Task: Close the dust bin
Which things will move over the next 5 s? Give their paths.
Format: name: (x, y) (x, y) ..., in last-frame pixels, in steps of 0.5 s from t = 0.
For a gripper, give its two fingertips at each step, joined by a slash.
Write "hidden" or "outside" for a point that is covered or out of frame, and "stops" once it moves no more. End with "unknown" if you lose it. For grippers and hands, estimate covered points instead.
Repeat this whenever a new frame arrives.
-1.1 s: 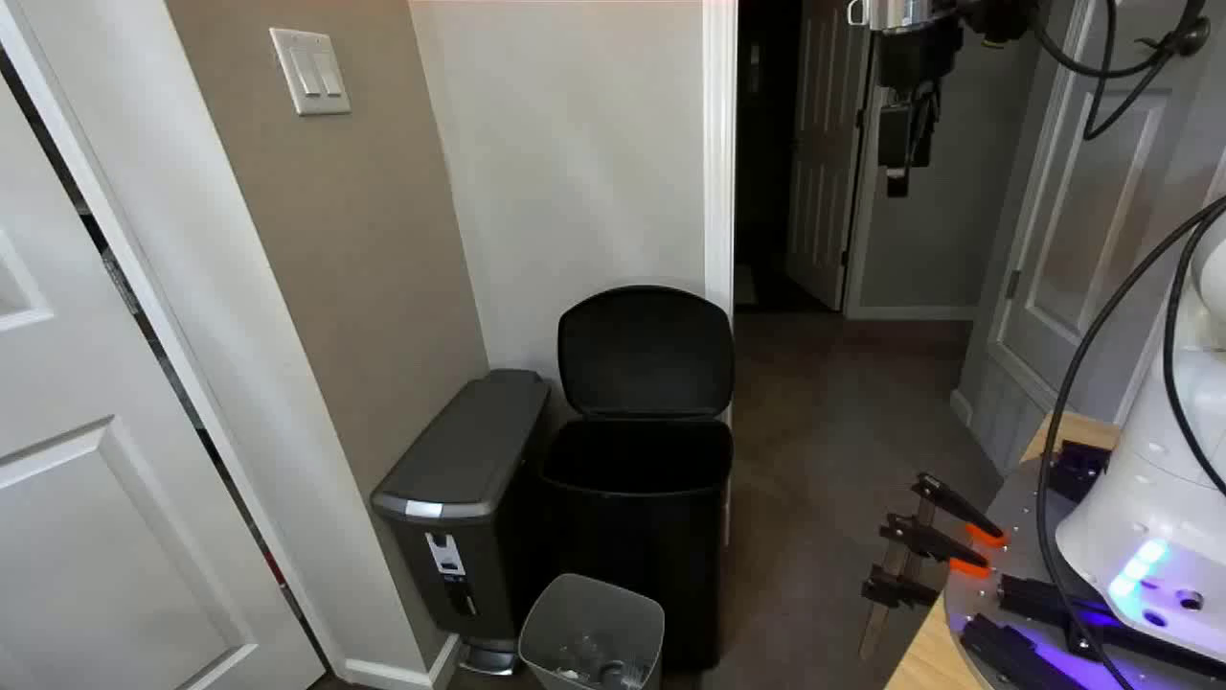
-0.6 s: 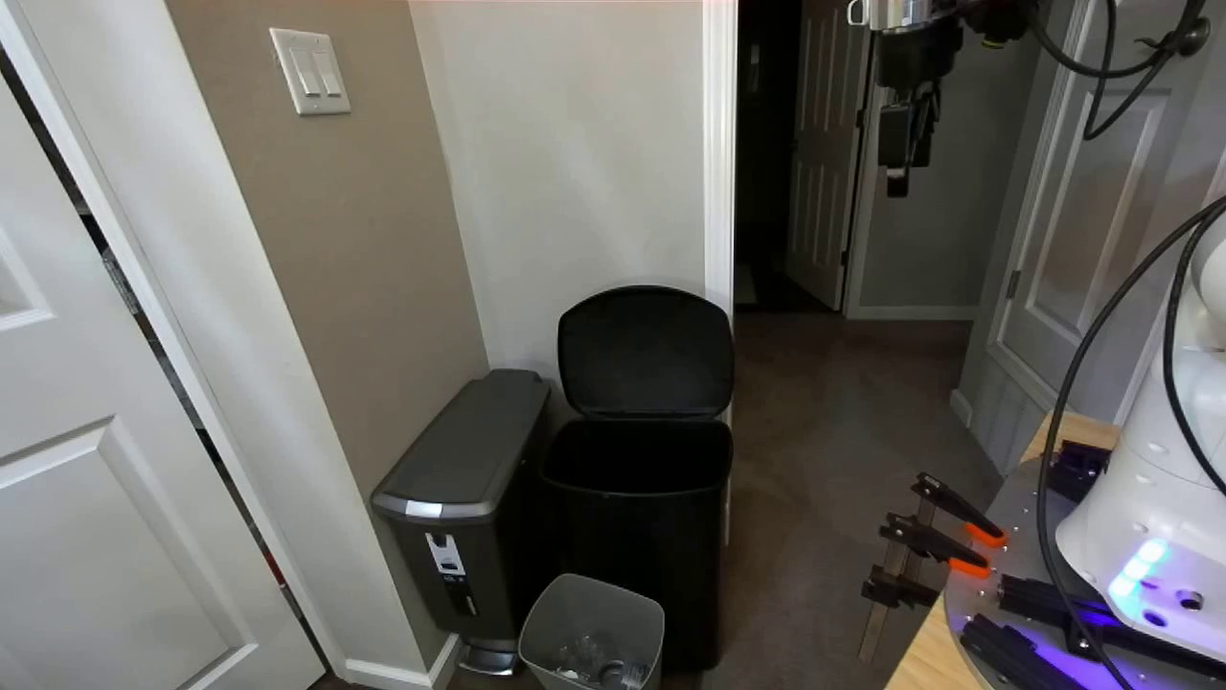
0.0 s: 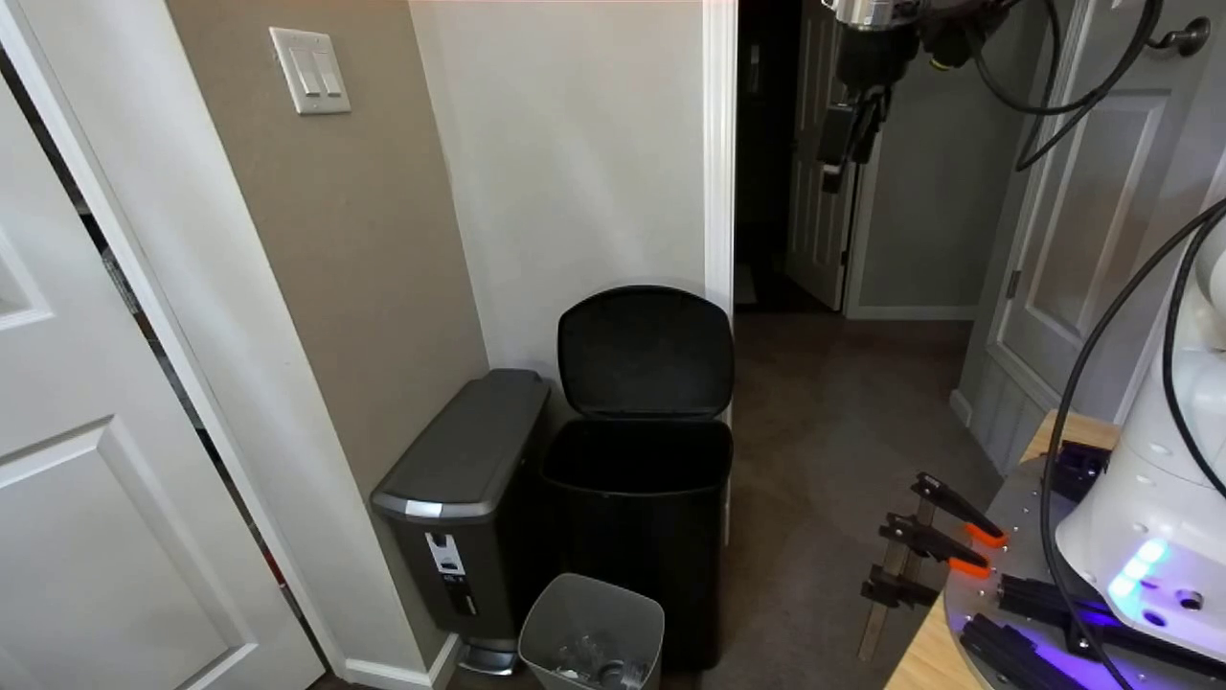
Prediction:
robot gripper: (830, 190)/(860, 163) (794, 208)/(826, 177) (791, 209)/(824, 178) (764, 196)/(799, 169) (734, 194)/(768, 169) (703, 193)/(737, 170) (678, 195)/(711, 174) (669, 205)/(699, 184) (667, 205)/(698, 184) (656, 207)/(687, 186) (646, 234)/(674, 213)

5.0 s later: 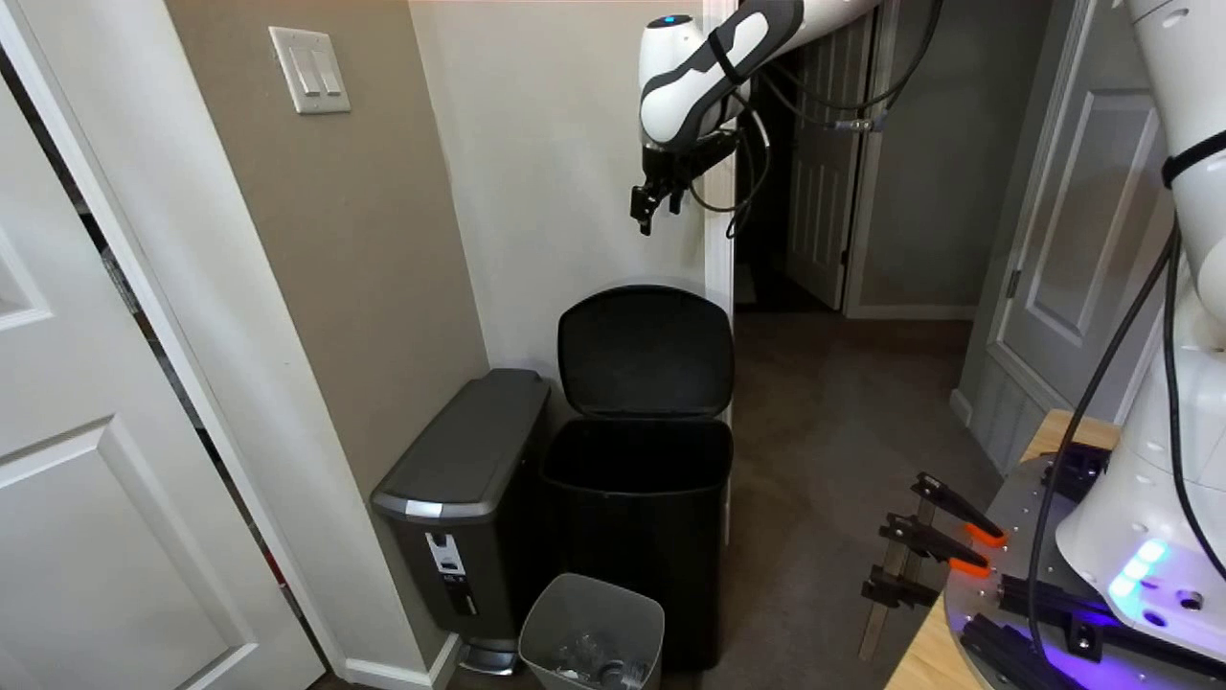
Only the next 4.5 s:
black dust bin lid: (646, 353) (646, 353) (646, 353) (646, 353) (646, 353) (646, 353) (646, 354) (645, 356) (641, 368) (636, 383)
robot gripper: (646, 234)/(674, 213) (638, 256)/(666, 234) (634, 269)/(661, 247) (630, 279)/(658, 258) (627, 288)/(656, 269) (627, 296)/(656, 279) (627, 303)/(657, 289) (625, 307)/(657, 295) (615, 305)/(651, 301) (603, 303)/(642, 305)

